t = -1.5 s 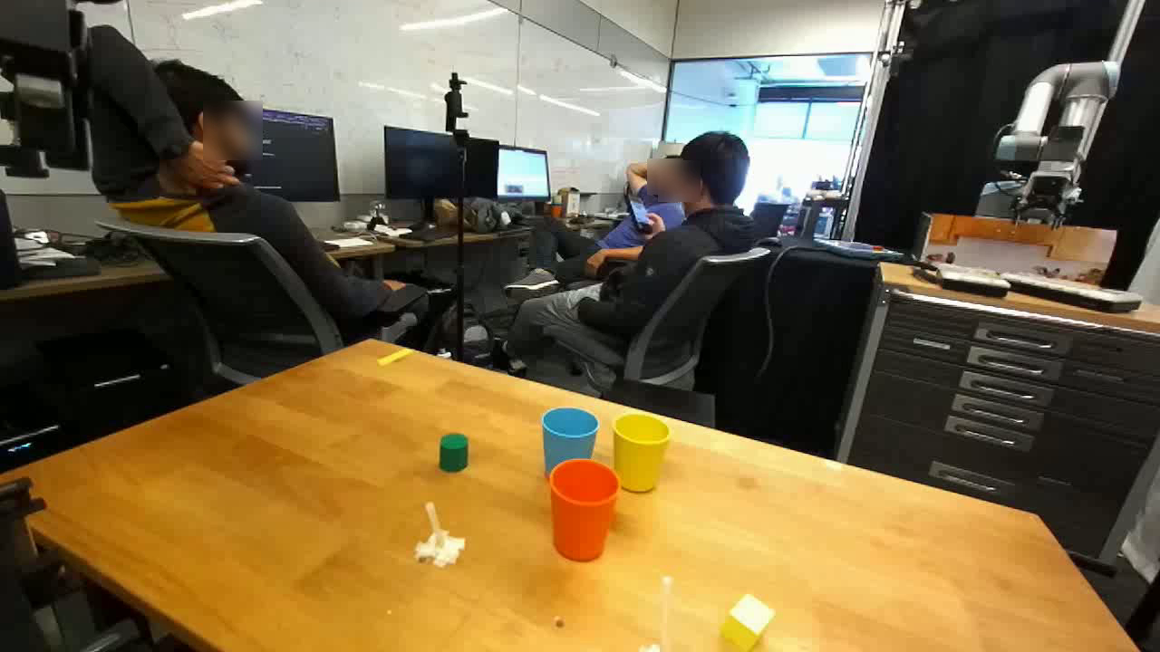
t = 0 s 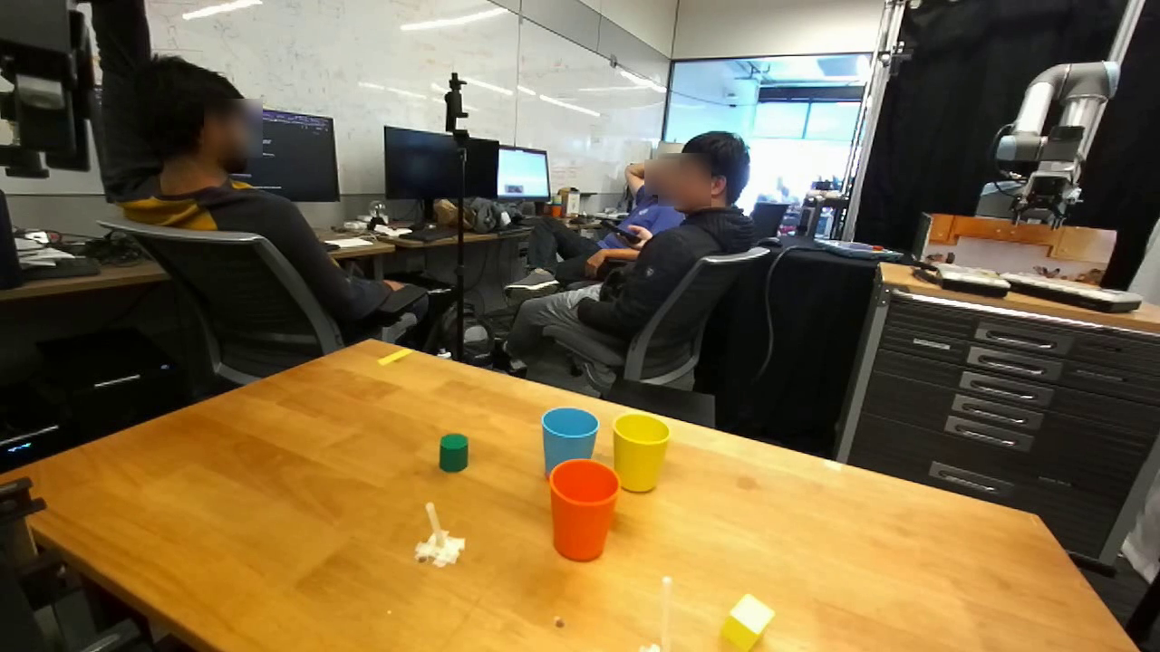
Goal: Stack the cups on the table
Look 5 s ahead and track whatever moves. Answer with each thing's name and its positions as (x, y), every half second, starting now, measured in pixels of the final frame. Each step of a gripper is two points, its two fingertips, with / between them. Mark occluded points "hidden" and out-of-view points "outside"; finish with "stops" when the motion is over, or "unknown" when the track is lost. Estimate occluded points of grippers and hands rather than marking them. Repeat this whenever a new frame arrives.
gripper: (56, 150)/(73, 168) (151, 160)/(162, 173) (327, 145)/(325, 153) (374, 171)/(367, 170) (372, 174)/(365, 172) (443, 190)/(438, 176) (609, 246)/(597, 206) (693, 337)/(671, 286) (671, 432)/(643, 374) (640, 491)/(607, 430) (628, 515)/(589, 458)

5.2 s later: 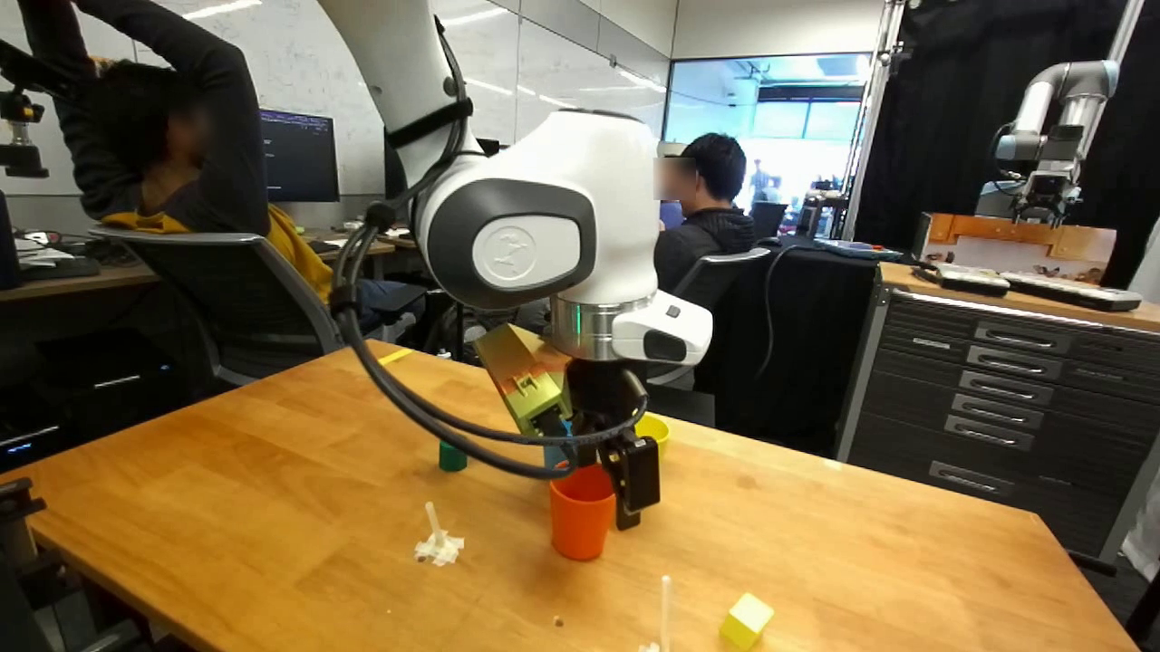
orange cup: (582, 507) (582, 507) (585, 507) (595, 507) (623, 475) (665, 414) (708, 353) (663, 323) (593, 342) (568, 374) (556, 391)
gripper: (627, 523)/(587, 467) (635, 542)/(593, 486) (627, 546)/(603, 513) (617, 535)/(615, 532) (630, 525)/(627, 521) (705, 467)/(701, 462) (752, 376)/(749, 373) (686, 335)/(683, 332) (609, 359)/(607, 357) (579, 393)/(577, 391) (574, 413)/(572, 410)

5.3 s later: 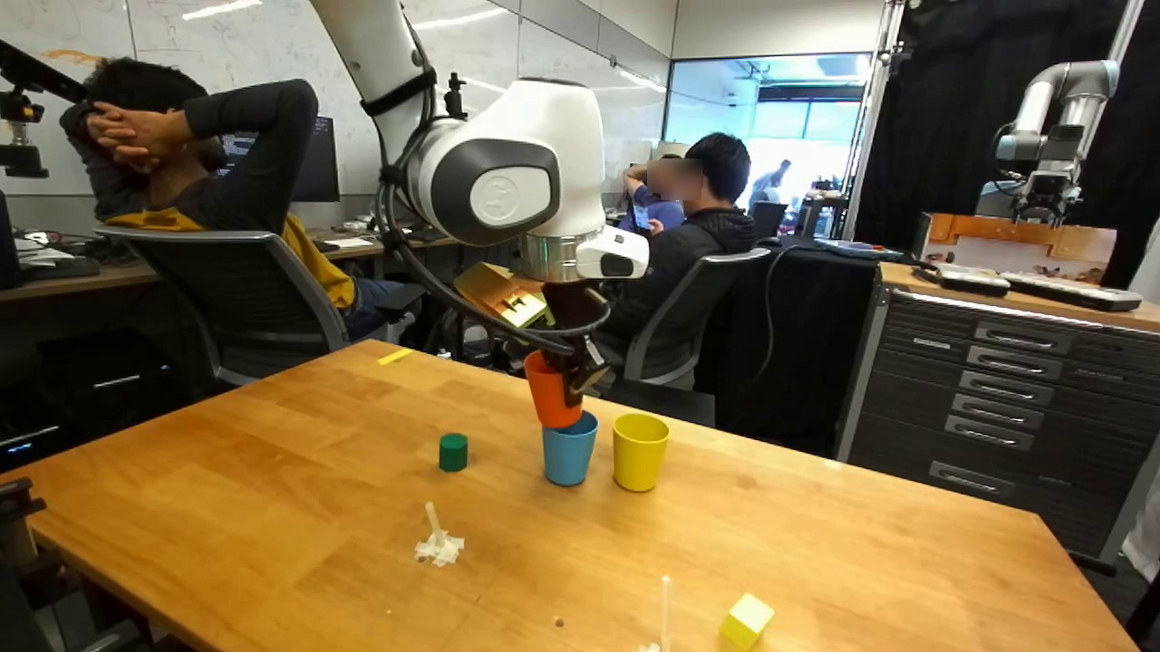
orange cup: (555, 388) (575, 386) (578, 400) (571, 415) (569, 418) (569, 419) (567, 424) stops
gripper: (573, 404)/(571, 402) (595, 402)/(592, 400) (599, 419)/(597, 416) (588, 434)/(585, 432) (587, 437)/(585, 435) (587, 437)/(585, 435) (591, 443)/(582, 433) (599, 454)/(566, 423) (598, 445)/(558, 410) (596, 385)/(554, 355) (568, 367)/(519, 338)

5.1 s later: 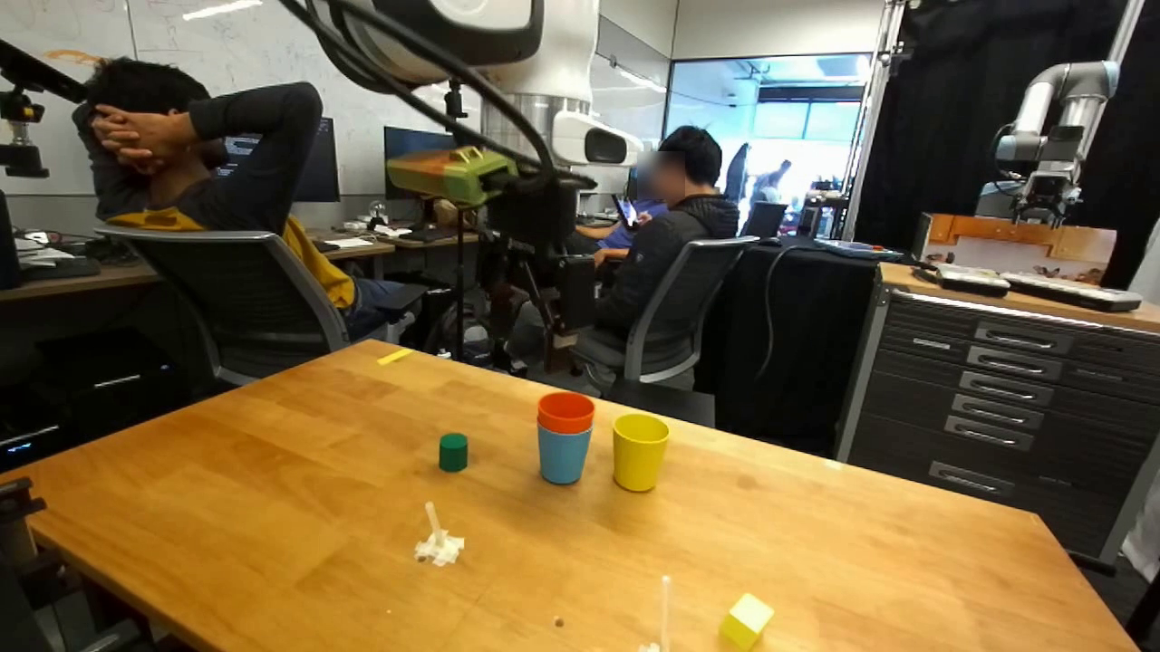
gripper: (558, 370)/(505, 340) (545, 370)/(488, 338) (550, 369)/(494, 337) (645, 264)/(589, 243) (742, 269)/(681, 250) (768, 318)/(708, 296) (739, 377)/(685, 350) (703, 418)/(652, 389) (695, 452)/(644, 422) (686, 470)/(635, 443) (661, 463)/(628, 446)

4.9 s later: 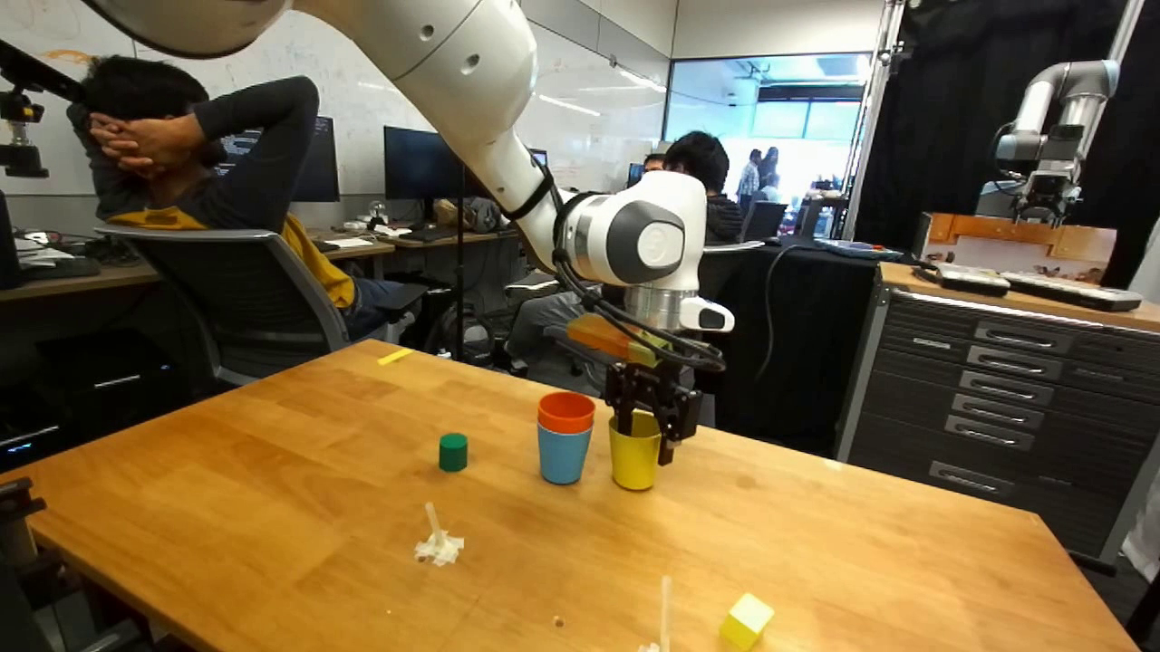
yellow cup: (636, 449) (626, 446) (620, 447) (626, 419) (631, 380) (593, 338) (573, 328) (566, 341) (565, 360) (560, 384) (562, 386)
gripper: (666, 463)/(626, 442) (649, 460)/(637, 454) (638, 462)/(635, 461) (649, 436)/(647, 435) (657, 393)/(655, 392) (617, 349)/(615, 348) (596, 340)/(594, 339) (588, 356)/(586, 355) (587, 377)/(584, 376) (582, 400)/(580, 399) (581, 397)/(578, 396)

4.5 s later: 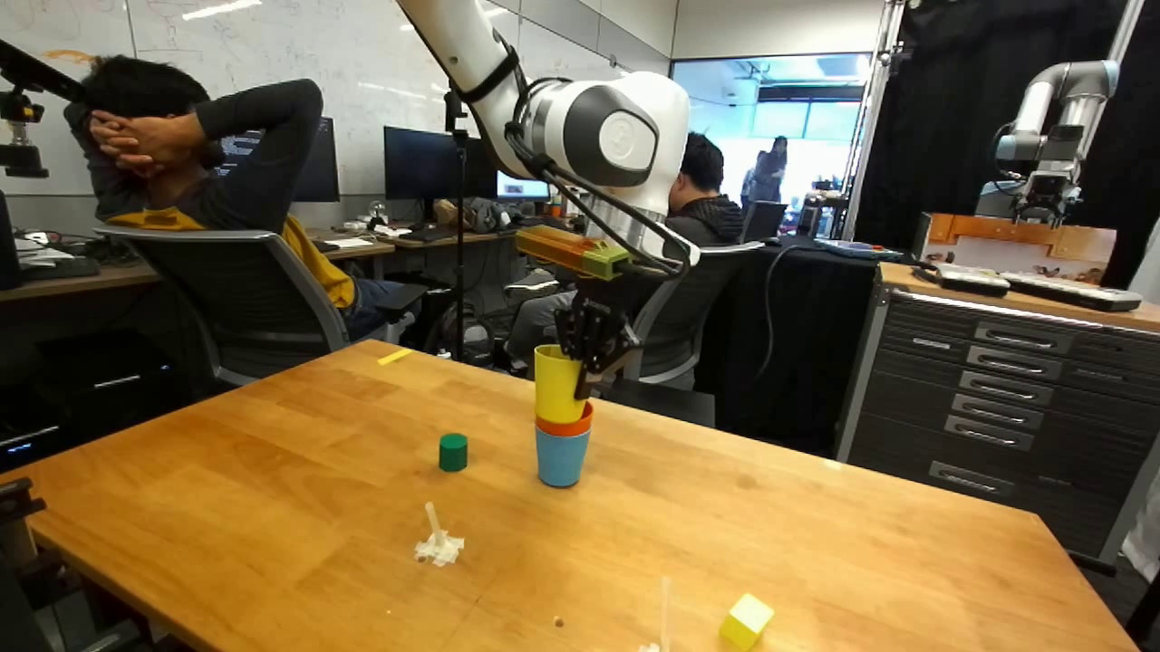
yellow cup: (560, 384) (562, 386) (564, 388) (565, 390) (565, 400) (564, 418) stops
gripper: (582, 399)/(580, 398) (581, 398)/(578, 396) (587, 395)/(584, 394) (590, 406)/(587, 405) (589, 417)/(586, 415) (596, 421)/(581, 413) (609, 420)/(573, 402) (603, 364)/(553, 347) (530, 326)/(462, 307) (512, 321)/(437, 303) (512, 323)/(437, 305)

